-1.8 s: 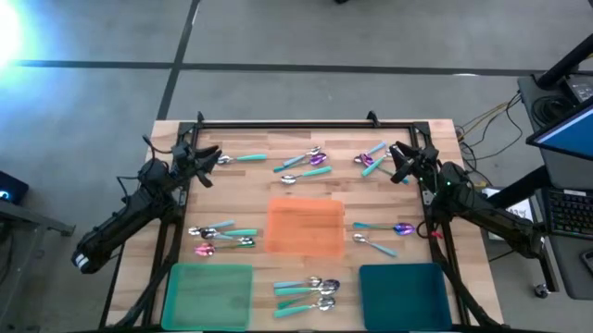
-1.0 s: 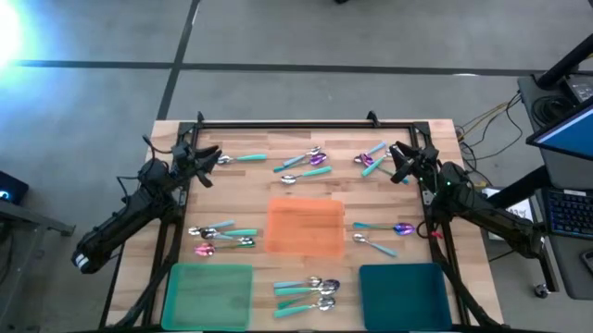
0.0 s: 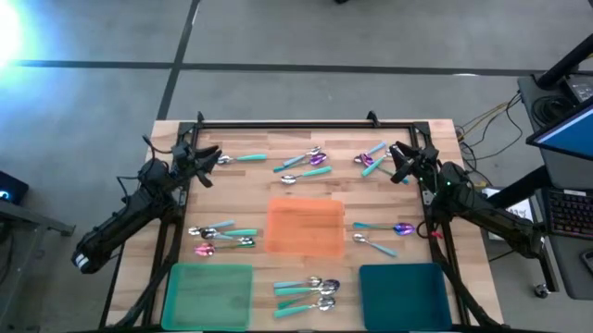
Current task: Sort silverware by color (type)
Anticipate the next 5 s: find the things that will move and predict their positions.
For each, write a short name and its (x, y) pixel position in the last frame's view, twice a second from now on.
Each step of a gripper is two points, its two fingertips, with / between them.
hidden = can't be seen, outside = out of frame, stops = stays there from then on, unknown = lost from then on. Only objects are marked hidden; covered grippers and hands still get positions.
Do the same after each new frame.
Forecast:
robot's right gripper: (388, 148)/(394, 144) (388, 148)/(394, 144) (388, 148)/(394, 143) (388, 148)/(393, 144) (384, 152)/(388, 149) (381, 148)/(387, 144) (391, 162)/(399, 161) (383, 168)/(390, 164) (372, 176)/(374, 168) (369, 172)/(368, 164) (369, 178)/(368, 170)

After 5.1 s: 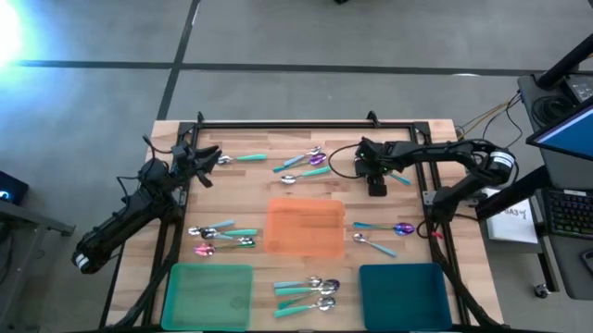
silver spoon with mint handle: hidden hidden (381, 155) (382, 197) (388, 231) (396, 260) (404, 290) (403, 296) (403, 302) stops
robot's left gripper: (220, 148)/(222, 151) (220, 148)/(222, 151) (220, 148)/(222, 151) (220, 148)/(222, 151) (220, 148)/(222, 151) (220, 148)/(222, 151) (220, 148)/(222, 151) (220, 148)/(222, 151) (217, 146)/(219, 150) (230, 155)/(231, 159) (243, 182)/(244, 185)
robot's right gripper: (369, 179)/(369, 171) (369, 174)/(369, 172) (362, 158)/(362, 157) (356, 200)/(356, 198) (364, 241)/(364, 239) (375, 274)/(375, 272) (383, 293)/(383, 291) (387, 295)/(386, 290) (384, 293)/(384, 288) (378, 276)/(377, 271) (373, 269)/(373, 265)

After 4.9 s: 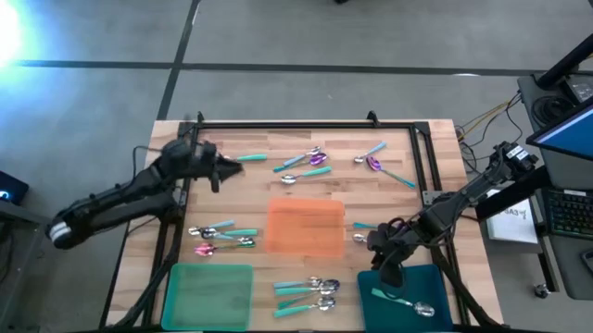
small spoon with light blue handle: (211, 227) (211, 227) (211, 227) (211, 227) hidden hidden (265, 199) (284, 212) (296, 224) (304, 231) (304, 231)
robot's left gripper: (243, 169)/(244, 172) (231, 210)/(232, 214) (224, 221)/(226, 226) (218, 222)/(221, 227) (224, 218)/(225, 219) (250, 199)/(250, 201) (281, 190)/(282, 192) (298, 213)/(298, 215) (300, 218)/(301, 223) (305, 190)/(306, 198) (304, 163)/(307, 169)
robot's right gripper: (373, 269)/(373, 265) (373, 269)/(373, 265) (374, 269)/(374, 264) (373, 269)/(373, 264) (373, 268)/(373, 264) (372, 267)/(372, 262) (369, 262)/(369, 258) (372, 260)/(372, 256) (373, 260)/(373, 255) (372, 259)/(372, 254) (369, 252)/(370, 247)

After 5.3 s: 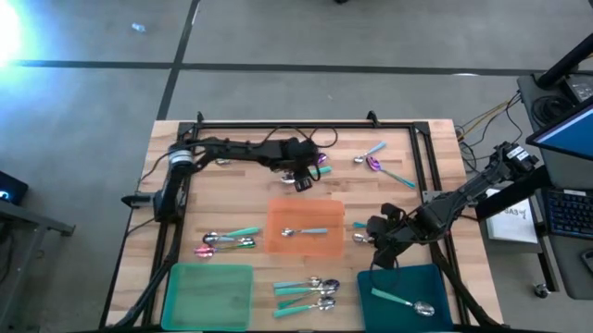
robot's left gripper: (304, 164)/(306, 170) (301, 161)/(303, 167) (300, 160)/(301, 165) (298, 161)/(298, 165) (292, 162)/(292, 166) (287, 172)/(287, 174) (288, 165)/(288, 165) (291, 169)/(291, 169) stops

